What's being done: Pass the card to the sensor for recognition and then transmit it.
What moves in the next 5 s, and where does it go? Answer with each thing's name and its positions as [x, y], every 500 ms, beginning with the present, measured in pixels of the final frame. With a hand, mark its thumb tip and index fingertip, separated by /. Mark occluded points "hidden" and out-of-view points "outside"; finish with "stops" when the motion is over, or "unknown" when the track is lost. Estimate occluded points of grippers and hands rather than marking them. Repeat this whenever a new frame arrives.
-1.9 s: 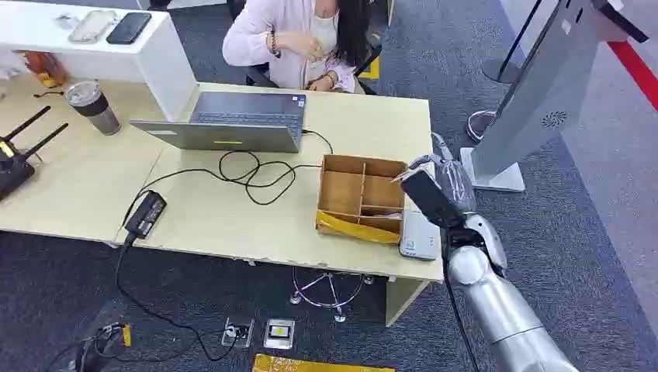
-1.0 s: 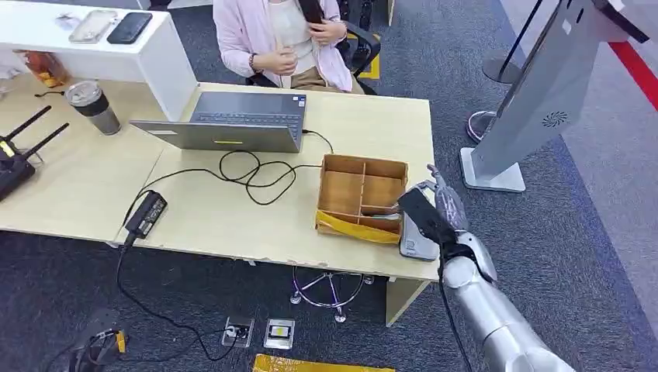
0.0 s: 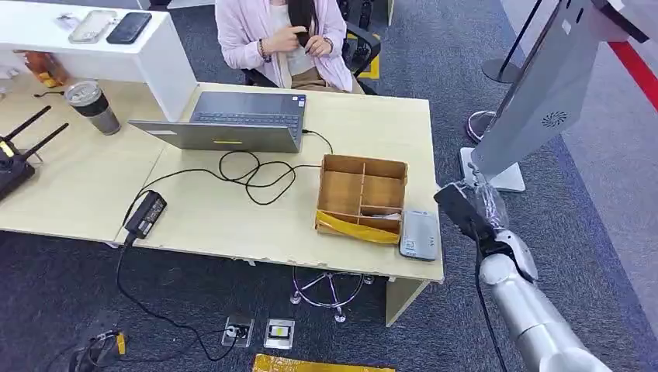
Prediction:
white printed card: hidden [432, 213] [428, 215] hidden hidden hidden hidden [400, 146] [400, 149] [395, 149] [374, 139]
right robot hand: [452, 189]/[450, 184] [444, 207]/[443, 202] [436, 216]/[436, 210] [435, 209]/[435, 204] [436, 195]/[436, 190] [438, 182]/[438, 177] [420, 160]/[420, 154] [405, 144]/[405, 137] [406, 147]/[406, 141] [409, 152]/[410, 144] [419, 166]/[424, 149]
left robot hand: outside outside outside outside outside outside outside [133, 319]/[138, 301] [137, 313]/[144, 295] [137, 308]/[147, 290] [122, 313]/[132, 294]
human hand on the left: [296, 33]/[306, 29] [290, 25]/[300, 21] [288, 22]/[298, 17] [288, 21]/[297, 17] [287, 21]/[296, 17] [287, 21]/[295, 16] [293, 26]/[304, 22] [303, 36]/[317, 36] [344, 76]/[358, 83] [383, 145]/[396, 141] [357, 103]/[368, 104]
human hand on the right: [314, 39]/[305, 47] [318, 32]/[311, 36] [315, 16]/[309, 20] [311, 9]/[305, 13] [311, 11]/[305, 15] [311, 12]/[304, 17] [333, 24]/[332, 31] [368, 46]/[375, 52] [368, 82]/[372, 90] [361, 83]/[367, 88] [349, 53]/[349, 58]

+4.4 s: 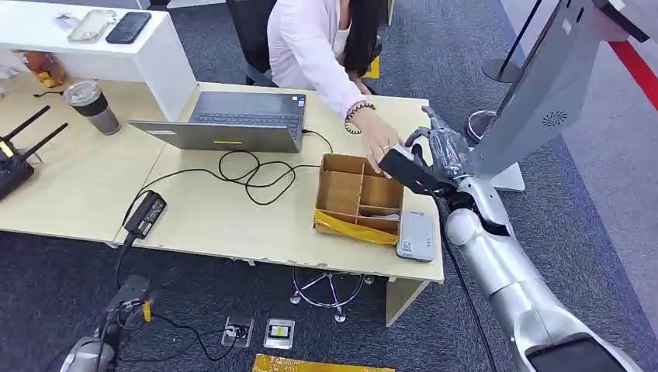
white printed card: [399, 151] [378, 141] [357, 131] [336, 120] stops
right robot hand: [407, 149]/[407, 143] [417, 163]/[421, 148] [427, 178]/[435, 154] [437, 192]/[448, 159] [416, 200]/[424, 159] [393, 214]/[398, 169] [375, 234]/[387, 180] [369, 245]/[386, 187] [363, 237]/[378, 176] [363, 231]/[373, 175] [363, 236]/[372, 182]
left robot hand: [140, 307]/[150, 289] [125, 312]/[135, 293] [110, 316]/[119, 297] [95, 321]/[104, 301] [87, 325]/[94, 306] [84, 328]/[91, 308] [86, 329]/[93, 310] [89, 325]/[97, 307] [97, 318]/[105, 298] [102, 311]/[110, 293] [105, 307]/[114, 289]
human hand on the left: [389, 153]/[402, 148] [362, 112]/[374, 111] [336, 70]/[346, 74] [309, 29]/[318, 37] [303, 15]/[315, 12] [293, 9]/[303, 1] [287, 8]/[295, 1] stops
human hand on the right: [363, 88]/[371, 95] [351, 59]/[352, 64] [340, 30]/[333, 33] [328, 1]/[315, 2] [321, 25]/[309, 29] [316, 27]/[303, 31] [323, 14]/[316, 13] [320, 7]/[315, 3] [313, 4]/[307, 1] stops

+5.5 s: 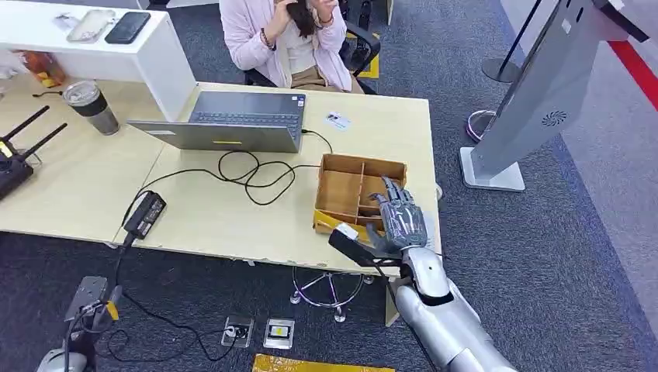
thin white card: [382, 217] [379, 211] [376, 204] [373, 195] [371, 177] [363, 172] [358, 166] [354, 159] [354, 143] [352, 128] [345, 118]
right robot hand: [369, 224]/[370, 196] [370, 217]/[372, 195] [371, 209]/[374, 194] [372, 199]/[375, 189] [372, 180]/[373, 172] [364, 176]/[365, 166] [359, 169]/[360, 160] [355, 163]/[356, 154] [359, 147]/[360, 137] [362, 138]/[362, 121] [361, 141]/[360, 108]
left robot hand: [109, 305]/[118, 287] [110, 305]/[120, 286] [111, 304]/[121, 286] [113, 304]/[123, 285] [116, 301]/[127, 282] [118, 298]/[128, 280] [121, 296]/[131, 277] [123, 293]/[134, 274] [128, 288]/[138, 269] [131, 284]/[142, 265] [133, 283]/[143, 264]
human hand on the left: [287, 7]/[296, 1] [286, 7]/[295, 1] [285, 7]/[293, 1] [286, 7]/[293, 1] [296, 8]/[302, 6] [322, 18]/[329, 26] [327, 23]/[334, 30] [332, 27]/[339, 35] [346, 91]/[350, 99] [351, 124]/[353, 132] [343, 111]/[348, 119]
human hand on the right: [315, 4]/[308, 1] [313, 4]/[307, 1] [312, 3]/[305, 1] [312, 3]/[305, 1] [319, 8]/[314, 6] [331, 22]/[325, 27] [339, 29]/[333, 36] [347, 36]/[342, 44] [357, 53]/[353, 63] [362, 59]/[357, 70] [358, 49]/[354, 57]

